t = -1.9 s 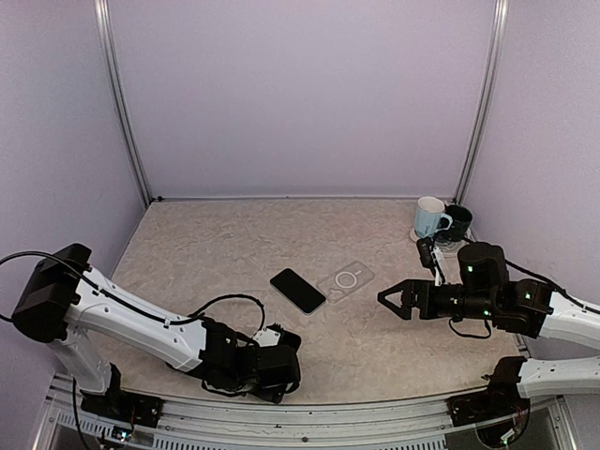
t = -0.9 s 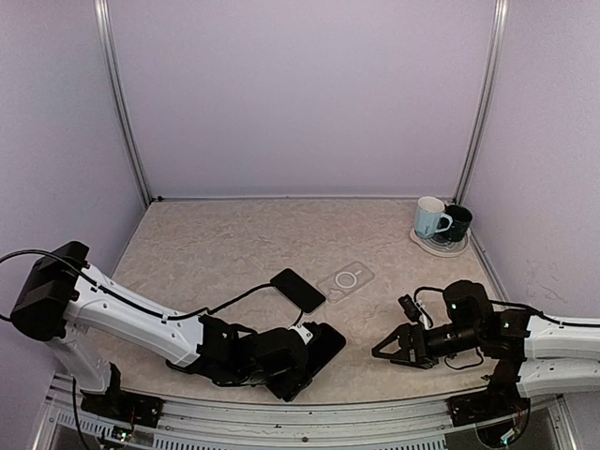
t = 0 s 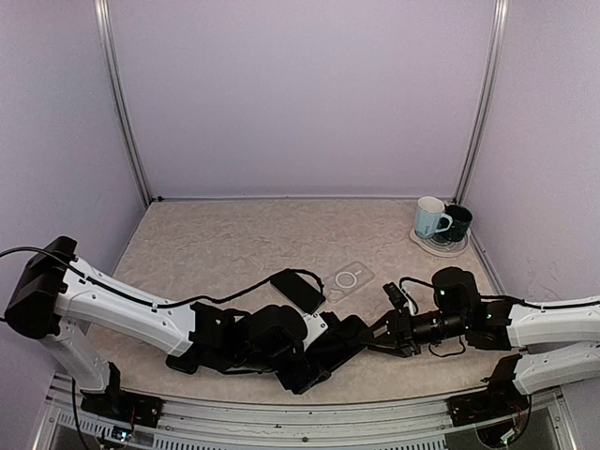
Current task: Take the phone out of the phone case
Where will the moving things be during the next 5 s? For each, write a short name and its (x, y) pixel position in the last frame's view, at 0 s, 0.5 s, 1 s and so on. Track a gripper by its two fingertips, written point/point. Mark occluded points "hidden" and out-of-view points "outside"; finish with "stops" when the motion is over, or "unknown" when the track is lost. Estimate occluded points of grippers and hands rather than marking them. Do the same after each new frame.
black smartphone: (332, 350) (335, 350) (347, 343) (355, 337) (361, 319) (361, 304) (365, 285) (368, 281) (376, 277) (391, 272) (395, 266)
black phone case: (332, 350) (335, 350) (347, 343) (355, 337) (361, 319) (361, 304) (365, 285) (368, 281) (376, 277) (391, 272) (395, 266)
robot's left gripper: (308, 349)/(327, 375) (311, 351)/(329, 377) (324, 343)/(343, 371) (333, 335)/(359, 371) (311, 302)/(336, 322) (313, 298)/(318, 306) (320, 293)/(316, 297) (323, 293)/(320, 294) (330, 289)/(326, 290) (345, 283)/(339, 284) (348, 272)/(343, 273)
robot's right gripper: (360, 337)/(368, 345) (363, 331)/(367, 336) (367, 331)/(368, 333) (377, 327)/(377, 328) (378, 308)/(378, 309) (384, 287)/(383, 287) (390, 271)/(387, 271) (394, 266)/(391, 266) (401, 262)/(397, 261) (418, 256)/(413, 255) (424, 251)/(419, 250)

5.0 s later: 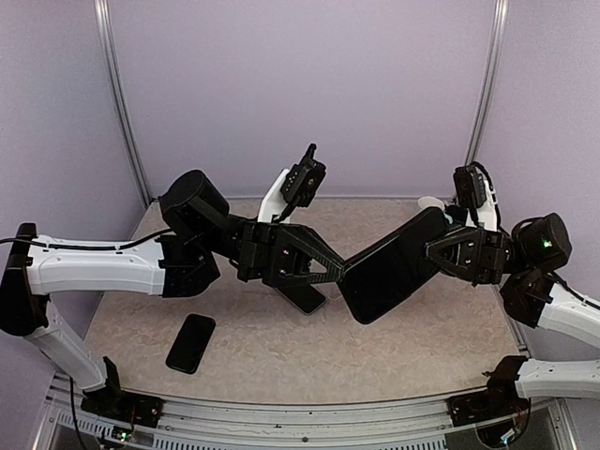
black smartphone: (395, 265) (375, 249) (367, 232) (361, 217) (355, 204) (347, 202) (335, 212) (339, 225) (363, 222) (345, 238) (343, 234)
black phone case: (395, 265) (375, 249) (367, 232) (361, 217) (355, 204) (347, 202) (335, 212) (339, 225) (363, 222) (345, 238) (343, 234)
robot's left gripper: (347, 271)/(342, 272) (326, 252)/(323, 253) (316, 230)/(313, 231) (312, 218)/(309, 218) (307, 206)/(305, 206) (303, 192)/(302, 192) (319, 233)/(319, 232) (300, 246)/(304, 244) (256, 248)/(261, 247) (286, 240)/(282, 232) (293, 243)/(289, 233)
robot's right gripper: (424, 251)/(418, 250) (407, 237)/(403, 237) (396, 220)/(392, 221) (390, 207)/(387, 209) (382, 194)/(379, 197) (375, 184)/(373, 187) (360, 201)/(359, 204) (359, 218)/(359, 221) (387, 216)/(387, 218) (368, 227)/(367, 229) (368, 223)/(367, 225)

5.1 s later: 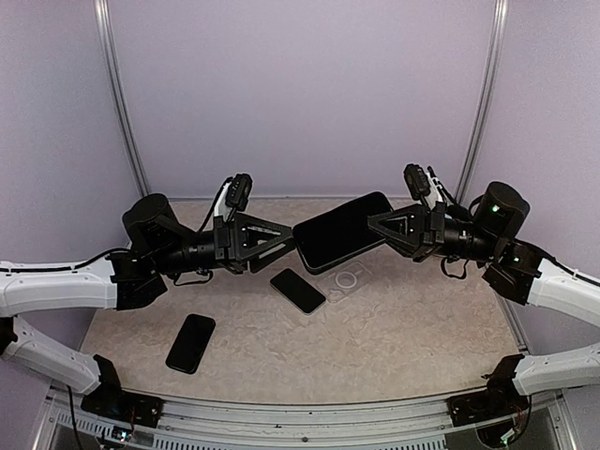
black smartphone: (343, 233) (343, 232) (343, 231) (341, 232) (338, 229) (334, 224) (329, 216) (328, 201) (330, 198) (330, 194) (334, 194)
black phone case: (343, 233) (343, 232) (343, 231) (341, 232) (338, 229) (334, 225) (330, 218) (329, 203) (331, 200) (331, 196) (335, 195)
robot's left gripper: (294, 244)/(290, 233) (285, 241)/(280, 230) (292, 245)/(287, 234) (300, 246)/(296, 236) (309, 246)/(308, 243) (316, 246)/(316, 244) (315, 224)/(315, 220) (319, 209)/(318, 205) (321, 208)/(320, 205) (321, 203)/(320, 199) (322, 197)/(322, 193)
robot's right gripper: (368, 223)/(367, 225) (366, 228)/(365, 230) (367, 225)/(366, 227) (366, 221)/(364, 223) (361, 219)/(360, 222) (369, 201)/(362, 219) (371, 217)/(379, 231) (339, 223)/(349, 233) (330, 220)/(337, 226) (332, 212)/(337, 218) (335, 203)/(339, 210)

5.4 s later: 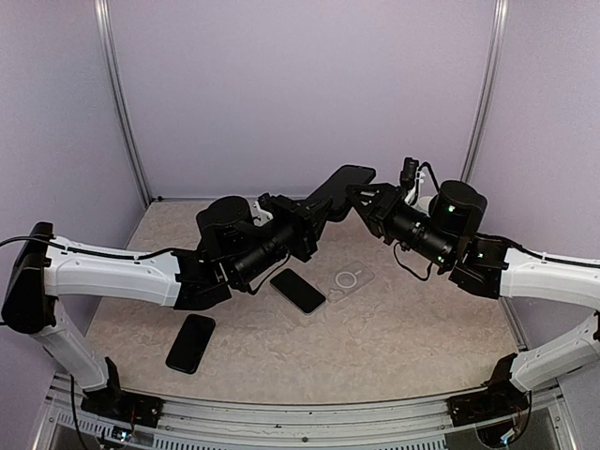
black smartphone: (337, 193) (341, 195) (342, 193) (341, 192) (338, 189) (335, 183) (338, 181) (341, 180) (344, 180) (336, 199) (289, 199)
black phone case: (337, 194) (342, 195) (343, 194) (342, 192) (339, 190) (336, 184) (346, 177) (359, 169) (366, 165) (406, 133) (422, 172)
robot's left gripper: (330, 203)/(330, 200) (335, 205)/(335, 202) (332, 202)/(332, 198) (331, 201)/(331, 198) (330, 200)/(330, 197) (328, 192)/(328, 189) (329, 192)/(328, 188) (334, 195)/(333, 191) (336, 196)/(335, 193) (334, 199)/(334, 196) (283, 214)/(283, 211)
robot's right gripper: (348, 187)/(352, 196) (355, 183)/(362, 197) (356, 199)/(360, 209) (340, 218)/(344, 224) (340, 212)/(343, 219) (338, 199)/(341, 206) (342, 197)/(344, 200) (358, 191)/(360, 194) (364, 186)/(365, 189) (389, 161)/(391, 164) (434, 176)/(437, 179)

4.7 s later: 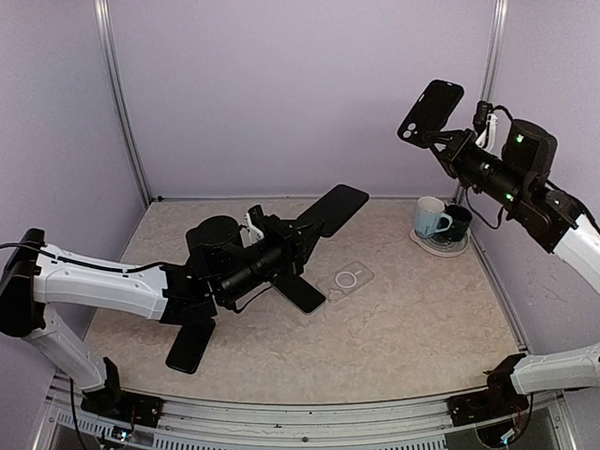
black smartphone: (331, 210) (253, 190) (222, 228) (232, 245) (245, 254) (250, 257) (258, 259) (261, 267) (264, 272) stops
black phone case: (430, 113) (414, 222) (399, 295) (385, 317) (380, 321) (382, 317) stops
robot's left gripper: (320, 224)/(320, 220) (243, 204)/(244, 202) (202, 240)/(204, 238) (225, 251)/(226, 250) (234, 261)/(235, 260) (238, 262)/(240, 260) (248, 264)/(249, 263) (248, 281)/(251, 279) (245, 291)/(256, 286) (216, 297)/(244, 292) (185, 322)/(223, 322)
robot's right gripper: (426, 136)/(428, 139) (419, 242)/(421, 244) (407, 320)/(409, 321) (393, 333)/(394, 334) (390, 334)/(393, 336) (394, 321)/(406, 328) (403, 309)/(421, 317) (407, 309)/(426, 317) (409, 308)/(428, 316) (408, 306)/(432, 317) (404, 298)/(429, 308)

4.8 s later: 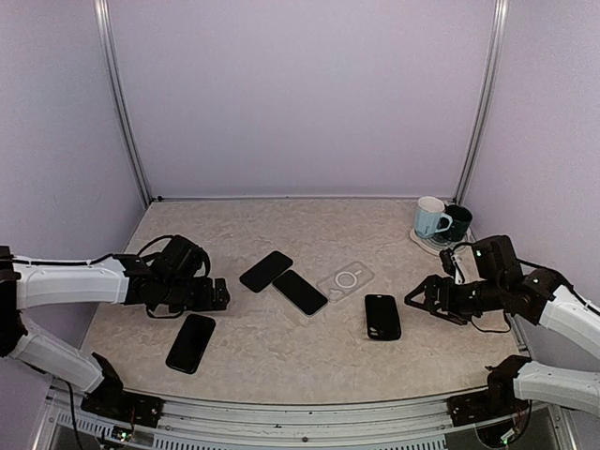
black smartphone in dark case: (190, 343) (191, 343) (196, 343) (210, 341) (235, 345) (287, 350) (344, 348) (367, 348) (371, 347) (372, 339) (361, 306)
robot's left gripper: (193, 301)/(228, 298) (173, 339)/(212, 337) (180, 345)/(217, 342) (197, 343)/(232, 343) (208, 344)/(238, 348) (288, 345)/(317, 360) (344, 339)/(370, 359) (352, 341)/(376, 364) (354, 343)/(377, 368) (333, 323)/(363, 352) (301, 294)/(308, 302)
robot's right gripper: (406, 299)/(431, 310) (403, 297)/(427, 307) (403, 298)/(427, 306) (403, 298)/(426, 306) (401, 299)/(424, 308) (397, 303)/(409, 316) (394, 317)/(402, 329) (389, 328)/(393, 335) (390, 330)/(391, 331) (390, 315)/(391, 316) (390, 284)/(389, 284)

